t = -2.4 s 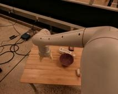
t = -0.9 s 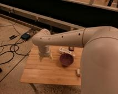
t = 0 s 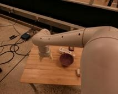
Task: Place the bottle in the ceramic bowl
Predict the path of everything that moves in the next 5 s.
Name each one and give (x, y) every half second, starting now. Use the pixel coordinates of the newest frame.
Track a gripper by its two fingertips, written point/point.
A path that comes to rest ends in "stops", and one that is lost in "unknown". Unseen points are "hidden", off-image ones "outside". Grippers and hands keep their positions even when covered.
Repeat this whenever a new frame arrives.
robot's right gripper: (41, 62)/(53, 61) (46, 61)/(57, 59) (53, 54)/(62, 52) (54, 52)/(63, 49) (55, 53)/(63, 51) (56, 53)/(64, 51) (54, 54)/(62, 51) (53, 56)/(61, 53) (54, 57)/(62, 54) (55, 53)/(63, 51) (56, 49)/(64, 47)

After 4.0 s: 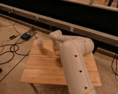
white plastic bottle: hidden hidden hidden hidden (69, 51) (70, 51) (69, 51) (69, 51) (69, 49) (68, 48) (66, 51)
robot's right gripper: (54, 57)/(62, 54) (55, 53)/(63, 51) (56, 49)/(64, 47) (60, 47)/(68, 45) (62, 49)/(70, 47) (63, 51)/(71, 49) (64, 53)/(71, 51) (66, 52)/(68, 51) (67, 47)/(69, 47) (65, 47)/(67, 46) (63, 51)/(65, 50)

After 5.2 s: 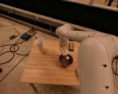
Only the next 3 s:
white plastic bottle: (65, 52) (65, 55) (65, 57) stops
robot's right gripper: (63, 52)/(65, 51) (63, 55)/(66, 54) (62, 58)/(67, 56) (59, 59)/(69, 55) (59, 59)/(69, 55) (59, 58)/(69, 54) (58, 55)/(68, 52)

